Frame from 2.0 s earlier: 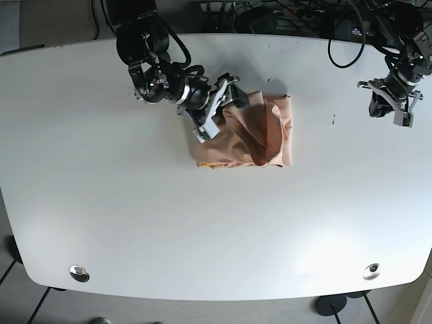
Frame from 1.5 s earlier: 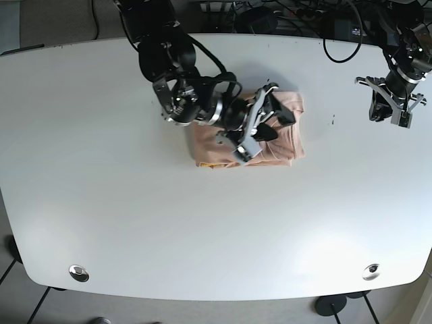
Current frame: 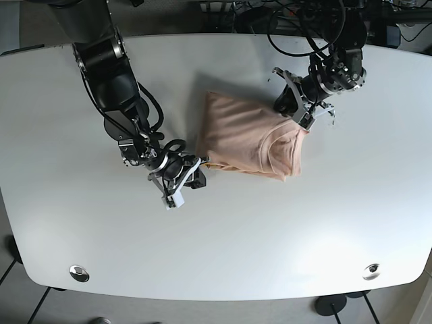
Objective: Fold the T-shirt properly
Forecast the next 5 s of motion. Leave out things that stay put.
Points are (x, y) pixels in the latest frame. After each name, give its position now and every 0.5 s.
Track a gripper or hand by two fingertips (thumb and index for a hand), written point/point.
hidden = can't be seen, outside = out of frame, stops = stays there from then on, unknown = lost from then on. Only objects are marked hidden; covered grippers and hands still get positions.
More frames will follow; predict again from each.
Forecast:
peach T-shirt: (252, 137) (253, 155) (257, 153) (317, 137) (377, 121) (425, 109) stops
robot's left gripper: (284, 114)/(282, 112) (302, 170)/(300, 169) (302, 208)/(290, 202) (260, 176)/(236, 167) (392, 143)/(372, 136) outside/(424, 150) (307, 159)/(292, 145) (286, 116)/(266, 110) (288, 90)/(268, 85) (297, 97)/(277, 92) (288, 110)/(257, 103)
robot's right gripper: (202, 185)/(200, 186) (210, 169)/(208, 170) (221, 137)/(219, 138) (183, 158)/(181, 159) (188, 165)/(185, 166) (188, 151)/(186, 152) (160, 140)/(158, 141) (125, 101)/(122, 102) (127, 109)/(125, 109) (166, 151)/(163, 152) (163, 167)/(160, 168)

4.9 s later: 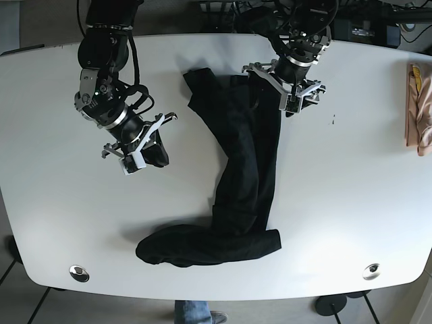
peach T-shirt: (425, 109) (425, 109) (425, 109) (425, 109) (425, 109) (425, 109) (425, 109) (425, 109) (425, 109) (426, 222) (427, 238)
black T-shirt: (232, 174) (232, 174) (271, 155) (284, 150) (285, 148) (268, 157) (246, 169) (232, 169) (231, 150) stops
human hand: outside outside outside outside outside outside outside outside outside (429, 252)/(431, 258) (423, 254)/(422, 262)
robot's left gripper: (289, 114)/(257, 107) (279, 98)/(264, 94) (350, 91)/(349, 91) (372, 100)/(371, 100) (381, 113)/(380, 113) (431, 224)/(430, 224) (421, 192)/(419, 192) (393, 115)/(391, 115) (398, 99)/(378, 95) (400, 126)/(383, 124) (395, 128)/(378, 126)
robot's right gripper: (163, 164)/(161, 165) (163, 168)/(160, 169) (169, 208)/(146, 212) (183, 210)/(162, 209) (161, 211)/(157, 211) (123, 307)/(118, 307) (107, 230)/(103, 229) (111, 133)/(108, 133) (105, 119)/(84, 115) (116, 163)/(94, 160) (139, 172)/(120, 168)

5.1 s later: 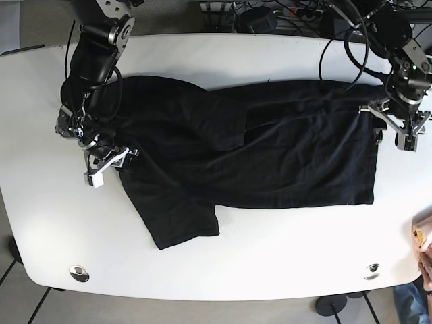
black T-shirt: (232, 150) (232, 150) (232, 148) (238, 202) (245, 255) (245, 268) (237, 178) (236, 157) (236, 153) (236, 150) (236, 149)
robot's left gripper: (398, 147)/(380, 145) (395, 169)/(376, 177) (350, 182)/(346, 183) (365, 187)/(364, 187) (403, 318)/(402, 318) (408, 293)/(407, 293) (372, 141)/(372, 141) (386, 109)/(374, 107) (400, 131)/(381, 128) (401, 131)/(383, 129) (409, 147)/(390, 148)
robot's right gripper: (134, 168)/(125, 167) (132, 167)/(130, 166) (135, 167)/(133, 167) (114, 171)/(112, 171) (75, 315)/(73, 315) (63, 294)/(61, 294) (95, 130)/(94, 131) (99, 101)/(97, 101) (106, 150)/(79, 149) (123, 194)/(99, 191) (135, 192)/(130, 191)

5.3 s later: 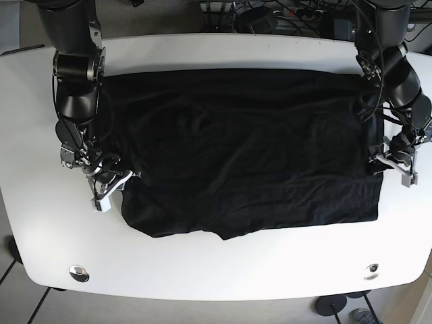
black T-shirt: (237, 149) (237, 149) (240, 143) (242, 146) (260, 309) (242, 244) (224, 179) (219, 146) (219, 138) stops
robot's left gripper: (390, 172)/(372, 177) (374, 186)/(359, 194) (372, 186)/(371, 186) (389, 219)/(389, 219) outside (400, 216)/(400, 216) (391, 130)/(390, 130) (420, 127)/(396, 124) (420, 121)/(400, 118) (420, 115)/(401, 113) (384, 113)/(365, 110)
robot's right gripper: (134, 191)/(132, 191) (134, 191)/(132, 190) (130, 180)/(129, 180) (98, 204)/(97, 204) outside (81, 203)/(80, 204) (73, 112)/(71, 113) (83, 87)/(56, 91) (86, 87)/(59, 91) (87, 83)/(60, 88) (121, 64)/(91, 77)

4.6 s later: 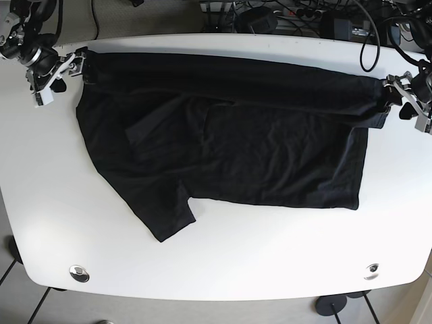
black T-shirt: (219, 136) (220, 136) (226, 130) (233, 124) (238, 119) stops
robot's left gripper: (405, 121)/(386, 116) (380, 111)/(366, 109) (388, 94)/(375, 93) (406, 88)/(392, 86) (407, 102)/(392, 100) (403, 102)/(388, 100) (402, 102)/(387, 100) (402, 102)/(387, 100) (402, 102)/(387, 100) (395, 107)/(380, 104) (412, 133)/(387, 133)
robot's right gripper: (91, 84)/(63, 90) (128, 66)/(99, 80) (108, 58)/(101, 60) (99, 68)/(92, 70) (148, 120)/(128, 127) (162, 123)/(143, 128) (177, 129)/(169, 131) (170, 150)/(169, 150) (176, 169)/(154, 179) (128, 170)/(102, 173) (149, 168)/(140, 169)

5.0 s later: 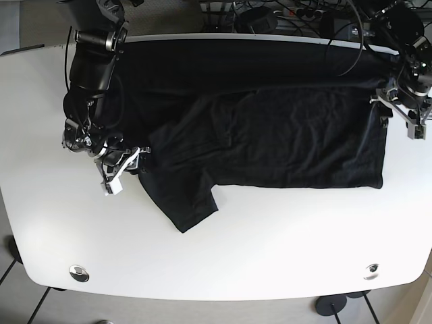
black T-shirt: (239, 119) (239, 119) (239, 117) (238, 112) (235, 102) (234, 93) (239, 92) stops
robot's left gripper: (412, 133)/(387, 133) (397, 170)/(374, 179) (364, 184)/(363, 185) (387, 187)/(386, 187) (402, 148)/(400, 148) (398, 101)/(395, 100) (407, 107)/(389, 104) (393, 82)/(377, 80) (383, 85)/(367, 82) (385, 91)/(368, 88) (390, 128)/(372, 124)
robot's right gripper: (149, 168)/(140, 169) (146, 167)/(145, 167) (146, 167)/(145, 167) (137, 181)/(136, 181) (105, 150)/(103, 151) (100, 103)/(98, 104) (148, 144)/(126, 149) (187, 144)/(167, 150) (156, 147)/(155, 148) (119, 106)/(116, 107) (146, 110)/(125, 118)

